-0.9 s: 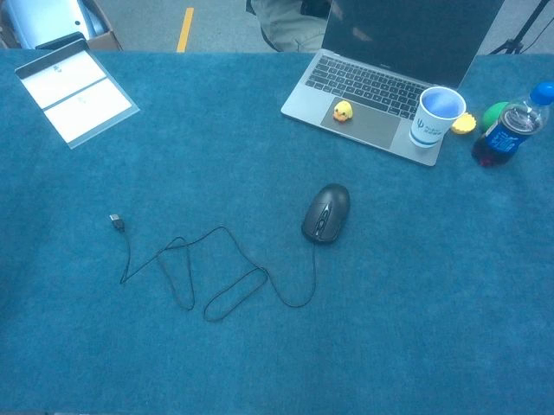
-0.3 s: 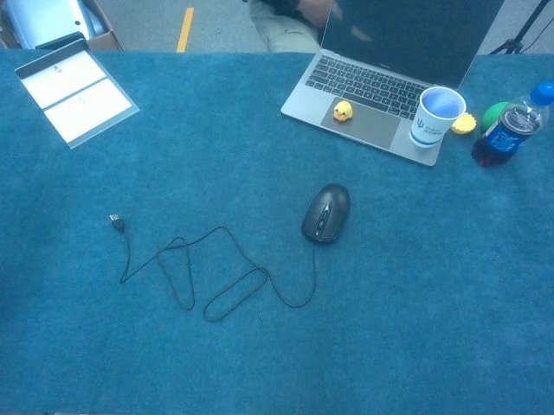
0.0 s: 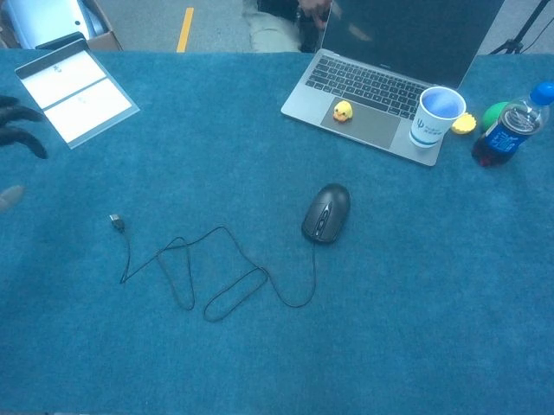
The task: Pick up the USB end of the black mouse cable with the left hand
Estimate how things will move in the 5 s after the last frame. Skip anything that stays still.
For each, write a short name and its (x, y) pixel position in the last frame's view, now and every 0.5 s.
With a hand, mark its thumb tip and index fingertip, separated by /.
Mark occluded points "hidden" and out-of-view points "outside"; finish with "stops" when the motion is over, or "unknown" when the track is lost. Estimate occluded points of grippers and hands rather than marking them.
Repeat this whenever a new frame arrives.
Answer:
black mouse cable USB plug: (117, 222) (117, 222) (117, 222) (117, 222) (117, 222) (117, 223) (117, 223) (118, 222) (122, 220) (120, 212) (97, 163)
left robot hand: (22, 189)/(44, 156) (94, 217)/(119, 194) (112, 229)/(138, 212) (106, 227)/(128, 212) (104, 227)/(125, 211) (100, 227)/(113, 219) (110, 229)/(124, 218) (117, 230)/(128, 219) (122, 227)/(126, 220) (120, 220)/(123, 213) (98, 172)/(101, 162)

